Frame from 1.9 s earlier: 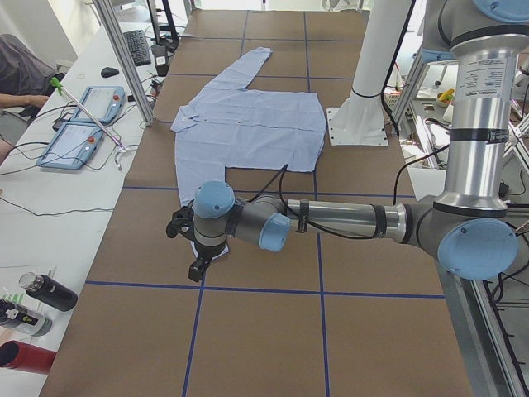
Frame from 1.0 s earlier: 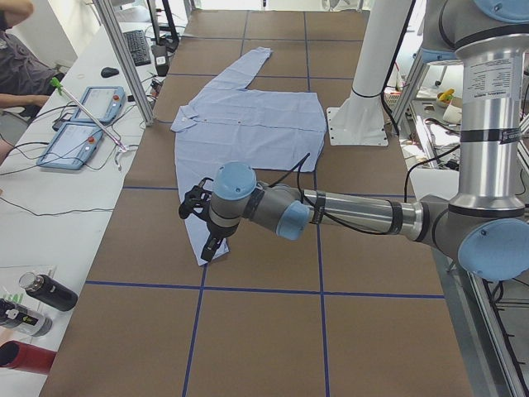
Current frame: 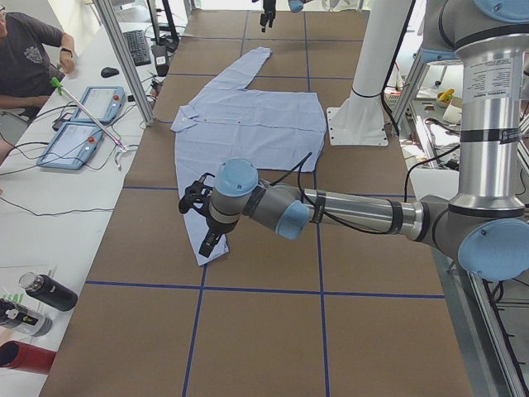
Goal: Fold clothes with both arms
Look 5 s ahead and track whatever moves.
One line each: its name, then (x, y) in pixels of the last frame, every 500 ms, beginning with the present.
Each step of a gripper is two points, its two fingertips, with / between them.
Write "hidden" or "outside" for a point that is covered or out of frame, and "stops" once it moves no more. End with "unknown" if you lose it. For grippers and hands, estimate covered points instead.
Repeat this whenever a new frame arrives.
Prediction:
robot's left gripper: (207, 252)/(222, 226) (207, 251)/(222, 226) (207, 251)/(222, 226) (207, 251)/(222, 226) (207, 250)/(222, 225) (209, 247)/(224, 223) (209, 247)/(225, 222) (209, 247)/(225, 222) (211, 243)/(226, 219) stops
robot's right gripper: (264, 33)/(270, 28) (267, 44)/(273, 39) (268, 51)/(274, 46) (268, 54)/(273, 50) (268, 54)/(268, 53) (263, 48)/(263, 48) (242, 55)/(242, 55) (229, 79)/(229, 79) (220, 97)/(220, 97) (219, 108)/(219, 108) (217, 113)/(217, 113)

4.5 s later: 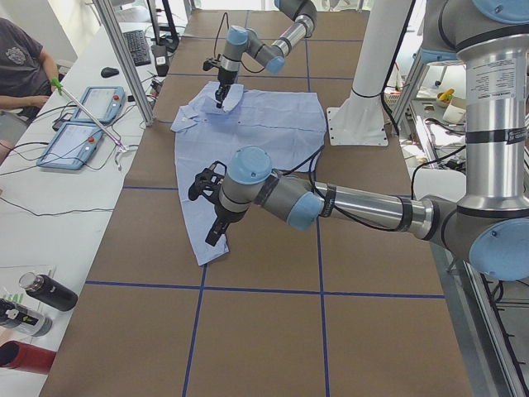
robot's left gripper: (213, 240)/(229, 216) (213, 240)/(229, 216) (213, 239)/(229, 215) (210, 241)/(225, 216) (204, 244)/(214, 219) (206, 249)/(211, 225) (214, 258)/(216, 238) (212, 259)/(213, 242) (215, 259)/(216, 247) (218, 259)/(219, 252) (216, 247)/(216, 246)
robot's right gripper: (219, 108)/(219, 108) (217, 113)/(217, 113) (216, 116)/(216, 116) (217, 122)/(220, 118) (215, 119)/(224, 112) (215, 93)/(224, 88) (218, 74)/(227, 69) (219, 69)/(228, 64) (219, 68)/(228, 63) stops

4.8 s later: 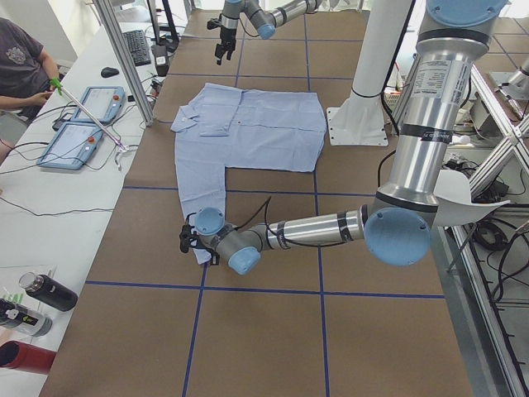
light blue shirt: (236, 142) (239, 138) (241, 134) (243, 131) (246, 127) stops
robot's left gripper: (218, 253)/(218, 253) (212, 223)/(212, 223) (204, 162)/(204, 162) (218, 111)/(218, 110) (225, 85)/(225, 85) (233, 83)/(233, 83) (239, 80)/(239, 80) (242, 79)/(242, 77) (243, 82)/(243, 67) (249, 81)/(249, 63) (253, 89)/(256, 70)
robot's right gripper: (219, 66)/(228, 61) (220, 61)/(229, 57) (221, 55)/(229, 50) (225, 44)/(232, 38) (229, 38)/(234, 31) (229, 37)/(234, 31) (229, 37)/(234, 30) (229, 38)/(234, 31) (229, 37)/(234, 30) (239, 42)/(245, 36) (261, 54)/(270, 51)

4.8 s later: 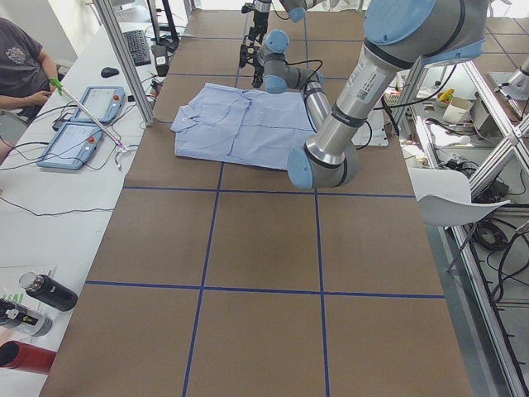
robot's left gripper: (253, 85)/(255, 66) (254, 91)/(256, 72) (255, 93)/(257, 73) (256, 95)/(257, 75) (256, 97)/(257, 78) (256, 98)/(256, 79) (256, 98)/(256, 79) (256, 99)/(256, 79) (256, 99)/(256, 80) (257, 102)/(257, 82) (272, 117)/(270, 98)
robot's right gripper: (252, 49)/(260, 44) (274, 62)/(283, 60) (294, 78)/(304, 76) (303, 88)/(314, 85) (305, 93)/(315, 90) (307, 95)/(316, 92) (309, 95)/(318, 92) (310, 96)/(317, 93) (314, 96)/(317, 94) (316, 94)/(316, 94) (317, 87)/(317, 87)

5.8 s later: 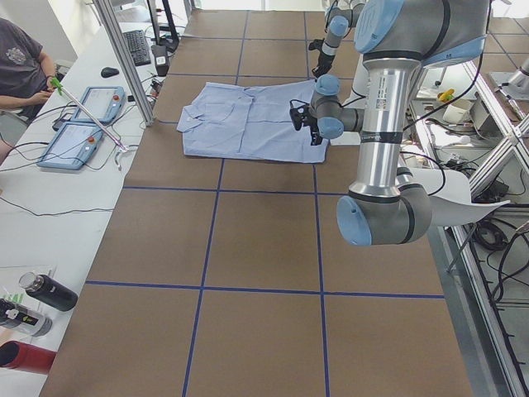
robot's left gripper: (311, 144)/(305, 127) (316, 155)/(309, 140) (321, 159)/(314, 146) (323, 161)/(318, 151) (324, 162)/(318, 153) (324, 163)/(319, 154) (324, 160)/(322, 158) (324, 152)/(324, 152) (325, 146)/(325, 146) (328, 133)/(327, 132) (308, 120)/(308, 120)
robot's right gripper: (317, 83)/(317, 83) (316, 83)/(317, 83) (316, 83)/(317, 83) (316, 83)/(317, 83) (316, 82)/(317, 82) (316, 82)/(317, 82) (316, 82)/(317, 82) (316, 82)/(316, 82) (316, 80)/(316, 80) (310, 73)/(311, 73) (294, 66)/(295, 66)

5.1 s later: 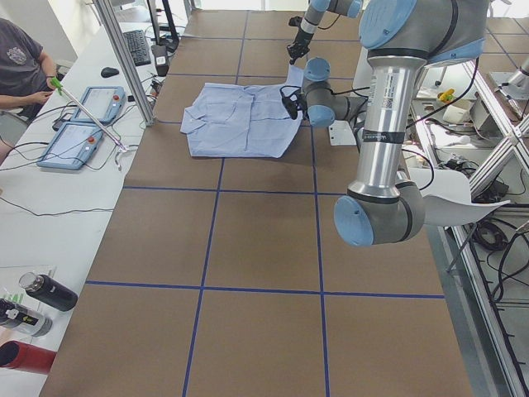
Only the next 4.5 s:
light blue shirt: (245, 117) (239, 116) (236, 115) (232, 115) (229, 115) (227, 116) (225, 116) (223, 117) stops
robot's left gripper: (305, 119)/(305, 119) (290, 119)/(290, 119) (266, 122)/(266, 121) (233, 127)/(233, 127) (217, 133)/(217, 132) (203, 137)/(203, 137) (192, 140)/(192, 140) (187, 142)/(187, 142) (185, 147)/(184, 145) (177, 146)/(175, 140)
robot's right gripper: (292, 65)/(292, 65) (278, 56)/(278, 56) (264, 51)/(264, 51) (244, 52)/(245, 52) (227, 60)/(227, 61) (215, 68)/(215, 68) (212, 74)/(212, 74) (209, 76)/(210, 76) (207, 78)/(208, 78) (200, 74)/(211, 75)

